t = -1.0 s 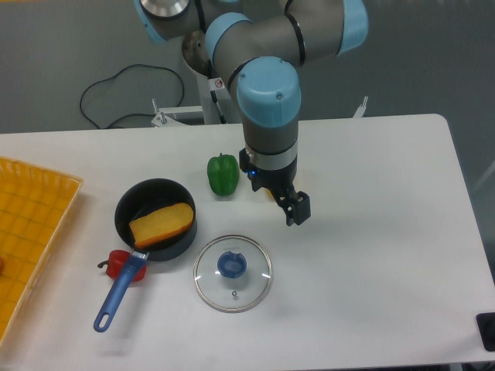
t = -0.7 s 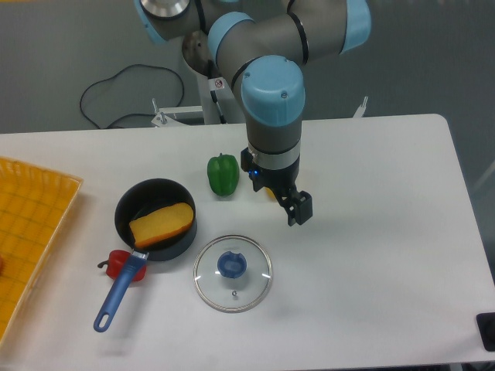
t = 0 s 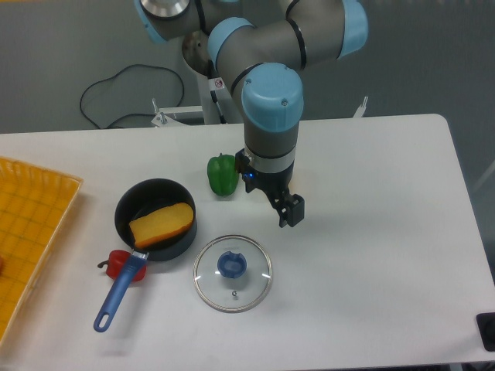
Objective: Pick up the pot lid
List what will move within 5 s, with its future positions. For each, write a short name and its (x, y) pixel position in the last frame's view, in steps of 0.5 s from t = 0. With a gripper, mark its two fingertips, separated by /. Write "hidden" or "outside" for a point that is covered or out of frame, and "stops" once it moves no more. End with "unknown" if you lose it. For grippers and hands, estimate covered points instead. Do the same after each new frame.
gripper: (281, 222)/(251, 190) (283, 227)/(252, 198) (283, 228)/(251, 198) (281, 234)/(251, 204) (272, 241)/(241, 212) (264, 246)/(228, 223) (263, 252)/(223, 238) (260, 261)/(219, 249) (260, 265)/(220, 253) (259, 269)/(219, 258) (258, 271)/(218, 260)

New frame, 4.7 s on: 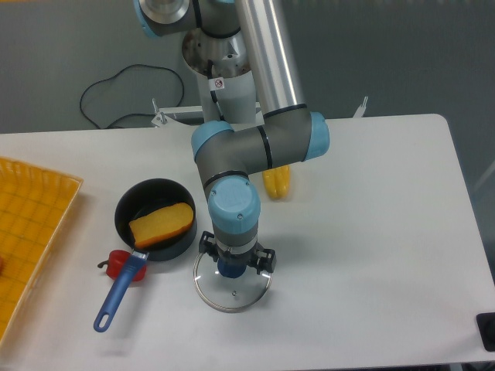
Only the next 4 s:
glass pot lid with blue knob: (233, 274) (233, 274) (233, 274) (233, 274) (235, 275) (239, 274) (240, 270) (242, 265) (244, 260)
gripper: (258, 269)/(218, 258) (257, 274)/(217, 263) (255, 275)/(216, 264) (257, 272)/(218, 262) (252, 273)/(222, 264) (250, 273)/(226, 266) (252, 270)/(228, 263) (255, 261)/(233, 249) (256, 259)/(234, 246)

